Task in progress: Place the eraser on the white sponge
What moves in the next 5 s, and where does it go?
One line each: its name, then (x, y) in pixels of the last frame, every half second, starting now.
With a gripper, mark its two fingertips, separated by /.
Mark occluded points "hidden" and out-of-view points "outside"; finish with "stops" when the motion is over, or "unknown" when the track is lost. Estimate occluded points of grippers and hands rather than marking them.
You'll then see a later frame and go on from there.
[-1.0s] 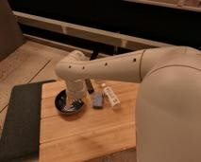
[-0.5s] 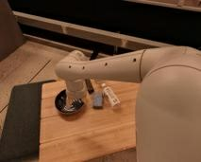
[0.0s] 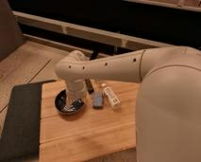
robot's right gripper: (70, 108)/(90, 105) (70, 108)/(90, 105) (70, 108)/(90, 105) (73, 98)/(92, 96) (78, 81)/(96, 79) (80, 80)/(97, 78) (80, 79)/(95, 76) (81, 79)/(96, 77) (81, 79)/(96, 79) (81, 82)/(95, 81) (82, 84)/(95, 81)

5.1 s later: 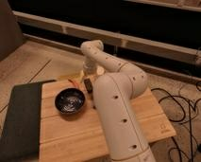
black eraser: (89, 86) (89, 86) hidden (89, 86) (89, 86) (89, 86) (89, 86) (89, 86) (89, 85) (90, 85) (93, 89)
black bowl: (70, 101) (70, 101) (70, 101) (72, 99) stops
robot's right gripper: (82, 84)/(95, 81) (81, 85)/(95, 81) (80, 92)/(92, 87) (81, 86)/(94, 82) (81, 86)/(94, 82) (82, 84)/(95, 80) (81, 88)/(94, 85) (84, 88)/(92, 85) (89, 85)/(90, 85) (90, 83)/(91, 83) (93, 88)/(94, 88)

